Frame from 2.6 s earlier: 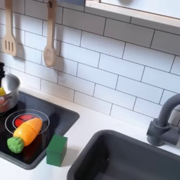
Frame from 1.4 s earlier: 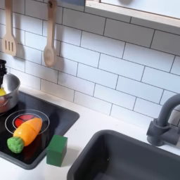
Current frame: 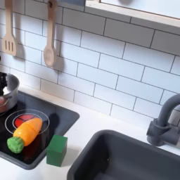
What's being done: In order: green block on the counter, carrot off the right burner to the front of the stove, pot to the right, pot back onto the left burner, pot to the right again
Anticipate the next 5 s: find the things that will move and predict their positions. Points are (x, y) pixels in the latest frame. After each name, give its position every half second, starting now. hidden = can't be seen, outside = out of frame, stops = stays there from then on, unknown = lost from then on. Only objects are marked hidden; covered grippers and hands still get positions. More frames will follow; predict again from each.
silver metal pot: (3, 94) (4, 94) (7, 97) (10, 100) (14, 103) (17, 105) (19, 107) (21, 107) stops
yellow block: hidden hidden hidden hidden (16, 105) (18, 105) (20, 105) (22, 105) stops
orange toy carrot: (25, 134) (25, 134) (25, 135) (25, 135) (25, 135) (26, 135) (28, 136) stops
gripper: outside outside outside (4, 102) (12, 105) (21, 110) (22, 110) (18, 96) (12, 83) (4, 80) outside

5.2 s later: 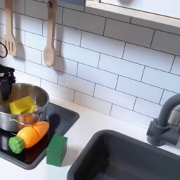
silver metal pot: (21, 107) (21, 107) (21, 107) (21, 107) (21, 107) (21, 108) (20, 110) (19, 111) (17, 108) (12, 105) (8, 102)
yellow block: (22, 105) (22, 105) (22, 105) (22, 105) (22, 105) (23, 106) (23, 109) (23, 110) (19, 107) (11, 105) (6, 101)
orange toy carrot: (29, 137) (29, 137) (29, 137) (29, 137) (29, 137) (29, 137) (31, 137) (32, 138) (31, 135) (29, 133) (30, 135)

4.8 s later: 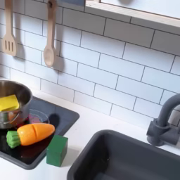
silver metal pot: (10, 103) (5, 100) (3, 97) (1, 95) stops
yellow block: (8, 103) (2, 97) hidden hidden hidden hidden hidden hidden hidden hidden hidden

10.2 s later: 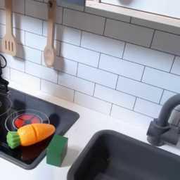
orange toy carrot: (30, 135) (31, 135) (31, 136) (32, 137) (33, 138) (33, 140) (34, 142) (33, 139) stops
gripper: outside (4, 104) (19, 109) (36, 116) (43, 119) (44, 119) (44, 120) (44, 120) (45, 112) (41, 102) (31, 92)

